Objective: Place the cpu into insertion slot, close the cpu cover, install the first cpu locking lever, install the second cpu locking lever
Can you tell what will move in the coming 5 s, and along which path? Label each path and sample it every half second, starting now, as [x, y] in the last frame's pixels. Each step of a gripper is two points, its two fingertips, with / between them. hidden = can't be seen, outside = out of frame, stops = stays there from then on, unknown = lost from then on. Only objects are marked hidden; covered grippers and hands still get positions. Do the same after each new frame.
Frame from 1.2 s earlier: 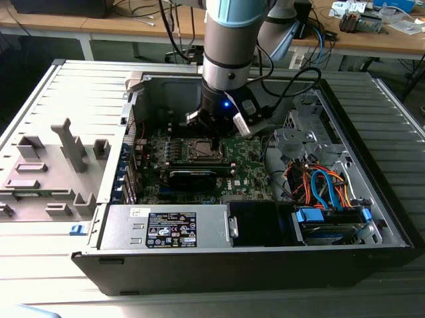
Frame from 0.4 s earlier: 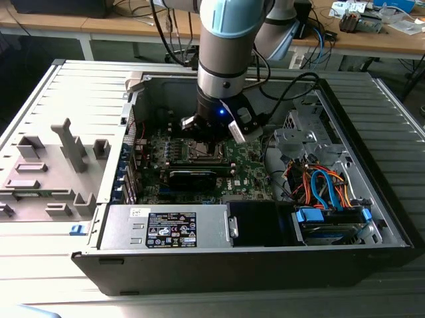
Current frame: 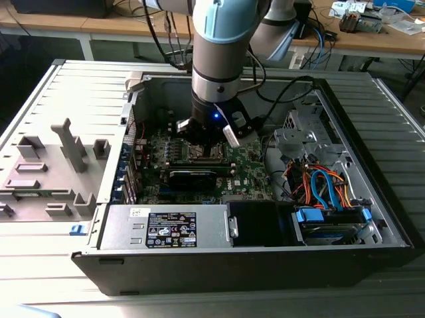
gripper: [206, 154]/[206, 154] [200, 156]/[200, 156] [194, 156]/[194, 157] [193, 157]/[193, 157] [192, 158]/[192, 158] stops

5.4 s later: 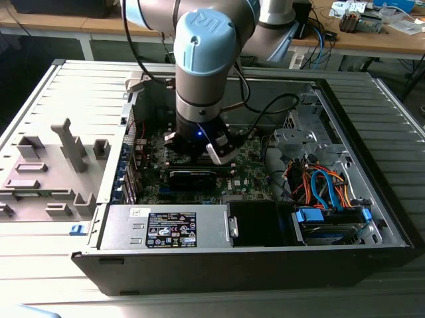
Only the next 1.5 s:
gripper: [194, 160]/[194, 160] [197, 158]/[197, 158] [200, 156]/[200, 156] [204, 156]/[203, 156]

